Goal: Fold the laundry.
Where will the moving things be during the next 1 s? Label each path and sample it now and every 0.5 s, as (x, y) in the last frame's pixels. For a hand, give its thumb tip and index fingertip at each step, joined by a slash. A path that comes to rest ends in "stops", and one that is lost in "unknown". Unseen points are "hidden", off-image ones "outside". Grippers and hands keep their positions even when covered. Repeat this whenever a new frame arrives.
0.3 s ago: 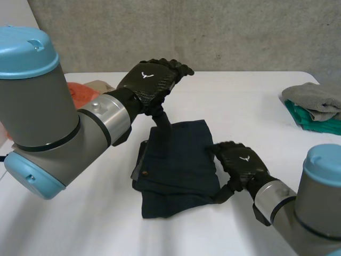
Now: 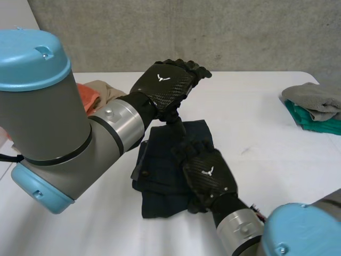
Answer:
folded navy shorts: (176, 169) (176, 169) (178, 154)
left robot hand: (183, 137)/(210, 76) (182, 130)/(209, 67) (181, 131)/(208, 66)
right robot hand: (191, 204)/(173, 153) (187, 190)/(174, 156) (186, 164)/(176, 145)

